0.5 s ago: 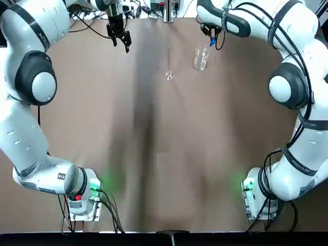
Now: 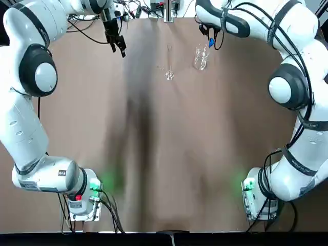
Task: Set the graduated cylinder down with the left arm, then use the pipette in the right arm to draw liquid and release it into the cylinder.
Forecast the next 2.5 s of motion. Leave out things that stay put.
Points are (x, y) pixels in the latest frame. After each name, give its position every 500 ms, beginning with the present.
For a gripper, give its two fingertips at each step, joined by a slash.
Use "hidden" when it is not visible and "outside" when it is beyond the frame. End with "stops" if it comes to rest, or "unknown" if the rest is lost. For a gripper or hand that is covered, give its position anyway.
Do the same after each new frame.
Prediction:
glass pipette with blue bulb: (207, 52) (204, 54) (201, 55) (199, 57) stops
left gripper: (114, 52)/(124, 57) (111, 50)/(120, 53) (108, 48)/(117, 49) (102, 45)/(112, 44) (85, 36)/(101, 33) (75, 28)/(93, 25)
right gripper: (209, 40)/(215, 40) (220, 31)/(227, 30) (230, 21)/(239, 20) (243, 12)/(252, 10) (264, 6)/(275, 5) (282, 3)/(293, 3)

